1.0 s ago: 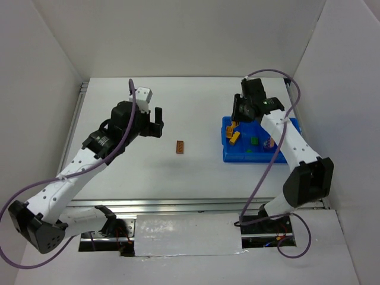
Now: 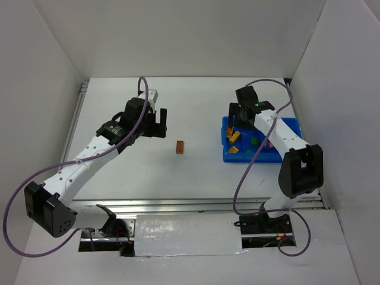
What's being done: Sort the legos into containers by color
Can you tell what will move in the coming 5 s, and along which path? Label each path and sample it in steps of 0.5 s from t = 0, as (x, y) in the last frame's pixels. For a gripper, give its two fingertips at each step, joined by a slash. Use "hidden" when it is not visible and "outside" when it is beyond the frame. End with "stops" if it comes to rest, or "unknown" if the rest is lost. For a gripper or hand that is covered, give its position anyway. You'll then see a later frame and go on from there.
flat brown lego plate: (180, 147) (180, 147) (180, 147) (179, 147) (180, 147) (208, 138) (207, 144) (209, 149) (210, 147) (209, 148) (214, 143)
robot's left gripper: (145, 126)/(166, 128) (165, 131)/(184, 132) (173, 142)/(189, 143) (175, 147)/(183, 147) (179, 145)/(187, 145) (209, 136)/(209, 140) (209, 142)/(207, 145) (211, 145)/(210, 150) (211, 144)/(210, 149) (211, 144)/(210, 149) (198, 130)/(206, 141)
robot's right gripper: (232, 127)/(247, 128) (232, 120)/(252, 126) (220, 133)/(238, 138) (218, 132)/(236, 137) (215, 132)/(231, 136) (210, 135)/(221, 131) (207, 141)/(214, 134) (208, 140)/(209, 135) (207, 142)/(209, 136) (207, 140)/(209, 137) (211, 135)/(214, 131)

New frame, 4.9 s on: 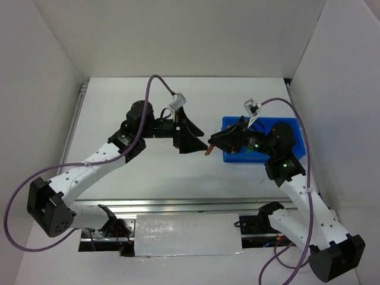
flat brown lego plate: (211, 147) (234, 119) (251, 121) hidden hidden hidden hidden (288, 146) stops
robot's left gripper: (203, 134)/(207, 146) (120, 103)/(138, 94) (117, 131)/(135, 121) (122, 119)/(140, 110) (123, 124)/(142, 116) (124, 120)/(143, 113) (123, 120)/(142, 112) (124, 119)/(142, 111) (115, 96)/(135, 87) (100, 90)/(124, 81) (74, 106)/(99, 94)
robot's right gripper: (209, 139)/(212, 135) (235, 107)/(242, 108) (256, 113)/(264, 117) (289, 122)/(295, 128) (301, 127)/(307, 134) (297, 127)/(303, 133) (295, 129)/(301, 134) (290, 125)/(306, 138) (288, 86)/(307, 100) (284, 85)/(309, 97) (300, 96)/(326, 109)

